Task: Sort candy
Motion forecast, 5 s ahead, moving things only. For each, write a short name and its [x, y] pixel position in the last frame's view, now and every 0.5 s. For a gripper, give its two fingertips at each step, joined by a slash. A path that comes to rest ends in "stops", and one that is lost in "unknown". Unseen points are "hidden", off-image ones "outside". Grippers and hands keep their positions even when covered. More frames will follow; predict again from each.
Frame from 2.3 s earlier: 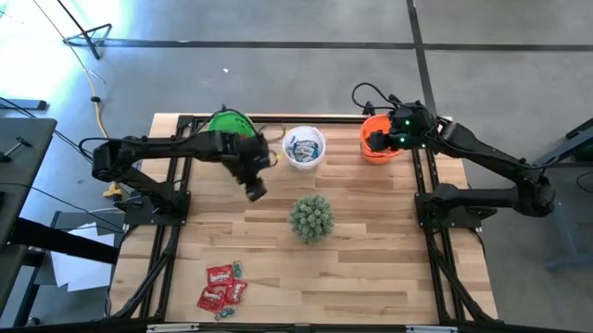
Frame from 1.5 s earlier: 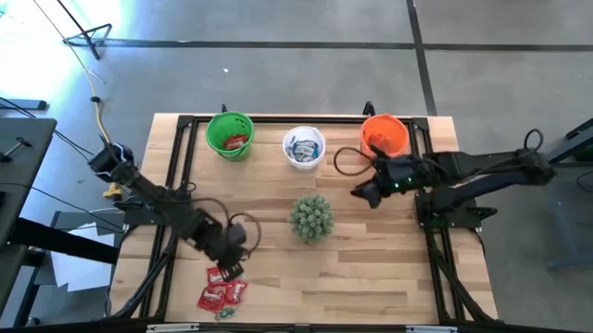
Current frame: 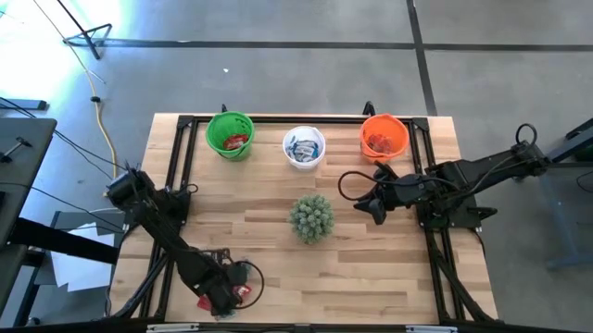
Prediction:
red candy packet: hidden [223, 273] hidden hidden hidden hidden [232, 282] [235, 280] stops

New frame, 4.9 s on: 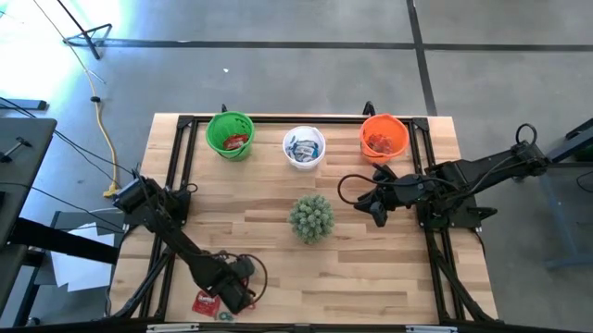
red candy packet: [238, 279] [243, 274] [248, 253] [242, 205] [235, 167] [228, 137] [231, 134] [235, 137] stops
robot's left gripper: [234, 277]/[238, 284] [242, 272]/[242, 273] [249, 259]/[249, 259] [253, 211]/[253, 212] [231, 152]/[231, 152] [224, 129]/[225, 129] [222, 119]/[222, 119] [226, 117]/[229, 118] [229, 142]/[236, 146] [233, 212]/[236, 218] [238, 284]/[241, 290]

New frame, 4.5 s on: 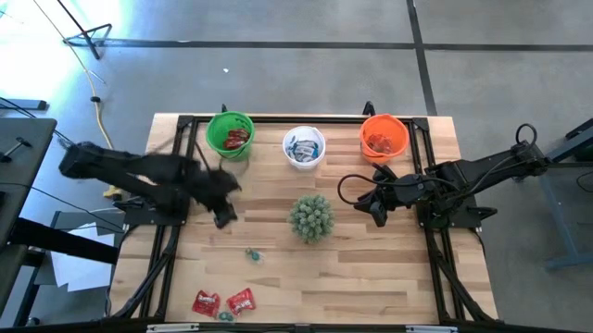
red candy packet: [241, 301] [241, 301] [242, 302] [243, 302] [245, 293] [248, 278] [249, 209] [237, 153] [231, 137] [232, 141] [233, 142]
robot's left gripper: [233, 212]/[236, 218] [238, 284]/[241, 290] [234, 297]/[237, 304] [236, 296]/[238, 303] [237, 297]/[237, 298] [240, 281]/[240, 281] [245, 211]/[245, 211] [228, 147]/[228, 147] [209, 128]/[210, 129] [217, 132]/[220, 135] [225, 208]/[226, 211]

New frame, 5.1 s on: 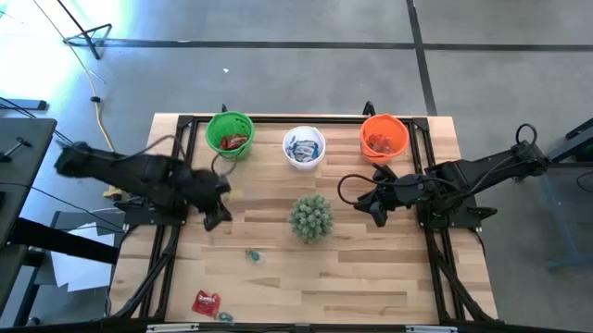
red candy packet: [206, 303] [206, 303] [206, 303] [206, 303] [206, 304] [207, 302] [208, 300] [209, 301] [209, 299] [221, 285] [243, 264]
robot's left gripper: [229, 216]/[230, 219] [234, 286]/[234, 290] [202, 299]/[202, 303] [192, 301]/[190, 306] [201, 301]/[198, 309] [205, 296]/[201, 311] [204, 293]/[200, 308] [213, 288]/[209, 302] [212, 288]/[208, 298] [215, 291]/[214, 292] [242, 264]/[242, 266]

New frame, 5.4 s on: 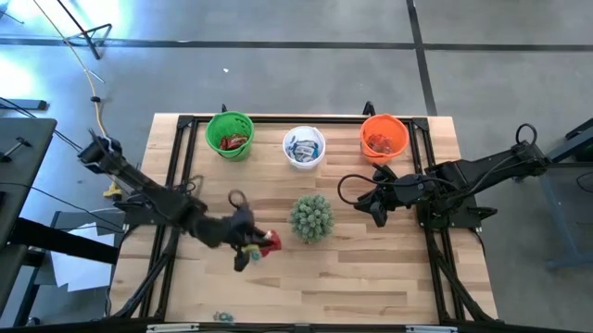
red candy packet: [270, 242] [266, 194] [251, 140] [241, 112] [230, 106] [224, 106] [226, 112] [229, 123] [232, 135] [233, 142] [233, 142]
robot's left gripper: [272, 242]/[272, 244] [271, 193]/[271, 195] [248, 135]/[250, 137] [240, 107]/[242, 108] [225, 103]/[226, 104] [219, 101]/[226, 104] [218, 105]/[225, 109] [222, 122]/[228, 127] [227, 210]/[227, 215] [240, 262]/[239, 269] [248, 261]/[249, 269]

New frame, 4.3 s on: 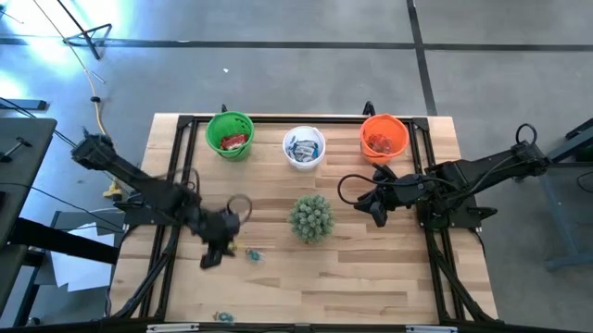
teal wrapped candy: [254, 255] [254, 255] [254, 255] hidden hidden hidden [292, 252] [301, 205] [309, 168] [314, 165] [317, 159]
robot's left gripper: [235, 249]/[234, 254] [250, 259]/[251, 266] [247, 260]/[245, 269] [251, 253]/[248, 261] [254, 247]/[252, 255] [258, 256]/[258, 256] [289, 252]/[289, 252] [303, 189]/[303, 190] [309, 172]/[310, 172] [315, 166]/[315, 166] [318, 160]/[318, 160]
robot's right gripper: [354, 207]/[357, 200] [354, 207]/[357, 200] [354, 207]/[357, 200] [354, 207]/[357, 200] [354, 207]/[357, 200] [354, 207]/[357, 200] [354, 207]/[357, 200] [353, 192]/[357, 186] [346, 181]/[351, 176] [336, 163]/[338, 156] [323, 159]/[324, 153]

